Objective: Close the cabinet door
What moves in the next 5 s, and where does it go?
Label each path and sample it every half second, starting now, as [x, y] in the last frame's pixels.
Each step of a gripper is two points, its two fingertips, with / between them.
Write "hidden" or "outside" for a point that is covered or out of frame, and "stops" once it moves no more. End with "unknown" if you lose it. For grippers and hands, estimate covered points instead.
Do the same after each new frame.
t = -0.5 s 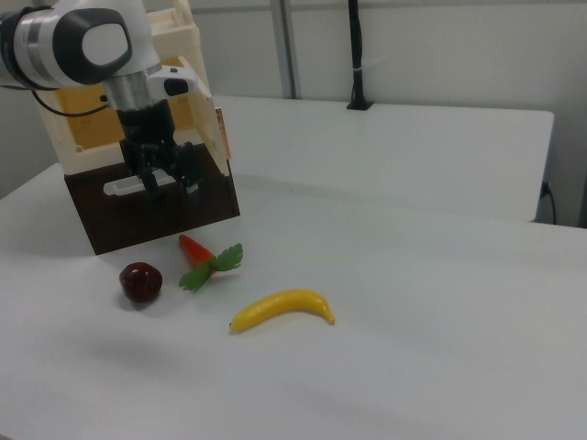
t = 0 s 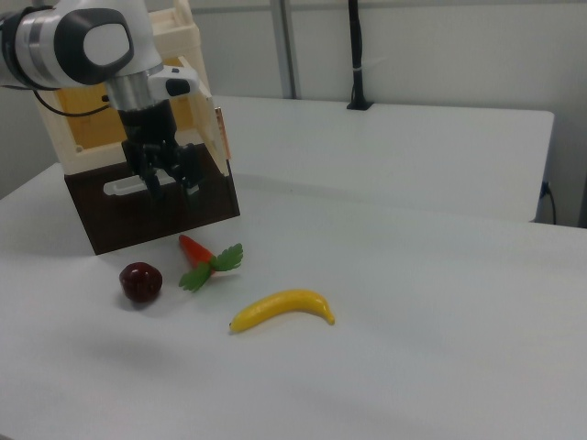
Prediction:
cream cabinet door with orange handle: [205, 114] [205, 114] [205, 114] [205, 114] [204, 114] [199, 116] [195, 117] [183, 116] [161, 112] [139, 107] [127, 104]
gripper: [194, 206]/[160, 199] [185, 210]/[173, 207] [179, 204]/[179, 204] [178, 138]/[177, 138] [200, 70]/[200, 70] [228, 78]/[227, 77] [217, 84]/[217, 83] [152, 82]/[152, 82] [100, 85]/[100, 84] [117, 99]/[117, 98] [149, 138]/[149, 138]

